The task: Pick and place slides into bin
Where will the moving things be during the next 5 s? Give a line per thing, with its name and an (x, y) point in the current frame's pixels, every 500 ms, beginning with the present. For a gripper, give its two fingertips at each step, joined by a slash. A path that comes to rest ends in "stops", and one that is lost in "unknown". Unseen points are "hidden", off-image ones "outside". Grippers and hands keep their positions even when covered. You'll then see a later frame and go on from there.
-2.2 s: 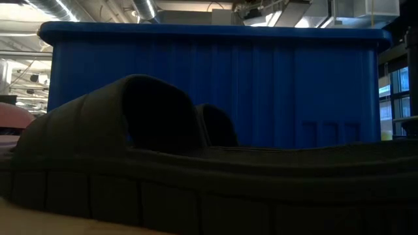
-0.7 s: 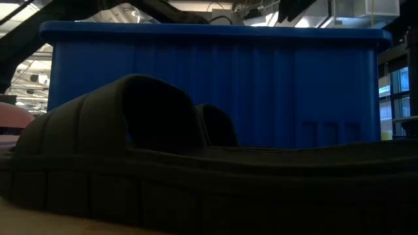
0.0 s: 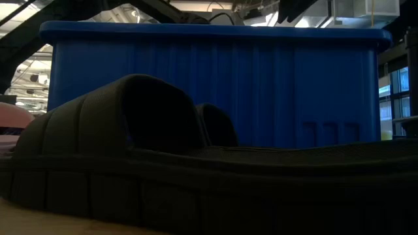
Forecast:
left gripper: (221, 85)/(231, 82) (222, 82)/(232, 79) (221, 79)/(231, 76) (206, 99)/(216, 96) (210, 99)/(220, 96) (221, 93)/(231, 89) (223, 91)/(233, 88) (220, 93)/(229, 90) (214, 96)/(224, 93) stops
right gripper: (279, 23)/(289, 22) (278, 23)/(287, 22) (276, 23)/(287, 22) (275, 22)/(286, 22) (274, 22)/(285, 23) (274, 22)/(285, 23) (274, 22)/(285, 23) (273, 24)/(283, 25) (271, 29)/(282, 29) (272, 34)/(282, 34) (274, 37)/(283, 37)

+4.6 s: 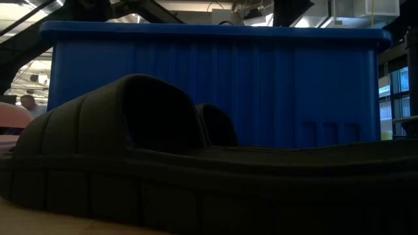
left gripper: (214, 96)/(224, 93) (214, 96)/(224, 93) (214, 99)/(224, 96) (214, 79)/(225, 76) (188, 50)/(199, 49) (148, 53)/(159, 51) (142, 51)/(153, 48) stops
right gripper: (272, 35)/(282, 35) (274, 37)/(283, 37) (274, 37)/(283, 37) (283, 48)/(292, 48) (276, 63)/(286, 64) (252, 71)/(262, 71) (233, 80)/(244, 81) (230, 89)/(241, 90) (228, 97)/(238, 99) (225, 104)/(234, 106) (221, 99)/(231, 101)

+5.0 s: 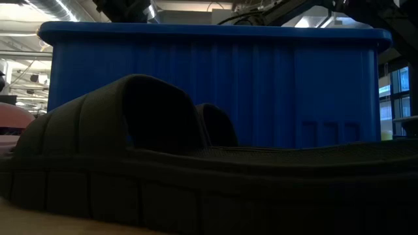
left gripper: (140, 51)/(151, 48) (140, 51)/(151, 48) (139, 50)/(150, 47) (130, 38)/(139, 36) (108, 8)/(114, 6) outside outside outside outside outside outside
right gripper: (221, 99)/(231, 101) (222, 101)/(232, 102) (224, 93)/(234, 95) (227, 63)/(238, 64) outside outside outside outside outside outside outside

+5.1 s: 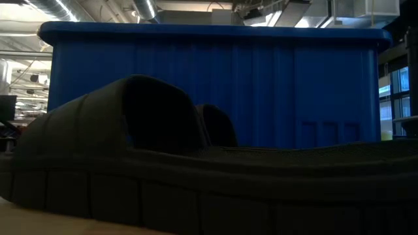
pink slide sandal: hidden hidden (198, 2) (199, 2) (200, 2) (201, 2) (204, 2) (205, 2) (206, 2) (210, 2) (214, 3)

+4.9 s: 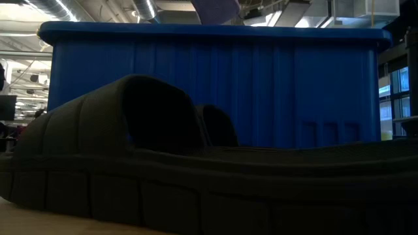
pink slide sandal: (214, 3) (214, 4) (217, 7) (244, 23) (264, 42) hidden hidden hidden hidden hidden hidden
left gripper: outside outside outside outside (149, 8)/(156, 9) (137, 31)/(146, 29) (133, 36)/(143, 34) (130, 38)/(140, 35) stops
right gripper: outside outside (216, 3)/(229, 3) (239, 16)/(252, 17) (261, 42)/(272, 43) (271, 70)/(282, 72) (282, 87)/(294, 89) (285, 95)/(302, 97) (278, 89)/(300, 93) (272, 82)/(293, 86) (270, 85)/(289, 88)

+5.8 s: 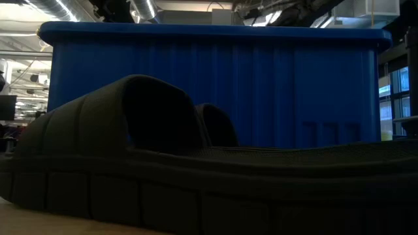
left gripper: (129, 38)/(139, 35) (128, 38)/(138, 35) (127, 38)/(137, 35) (127, 38)/(137, 35) (127, 38)/(137, 35) (127, 38)/(137, 35) (127, 38)/(137, 35) (127, 38)/(137, 35) (124, 39)/(133, 37) (115, 45)/(125, 43) (110, 51)/(120, 48)
right gripper: (266, 88)/(283, 91) (259, 90)/(276, 92) (260, 103)/(274, 106) (260, 106)/(274, 109) (261, 107)/(275, 110) (251, 84)/(264, 87) (239, 55)/(250, 58) (229, 32)/(239, 35) outside (210, 52)/(238, 63) (203, 100)/(230, 122)

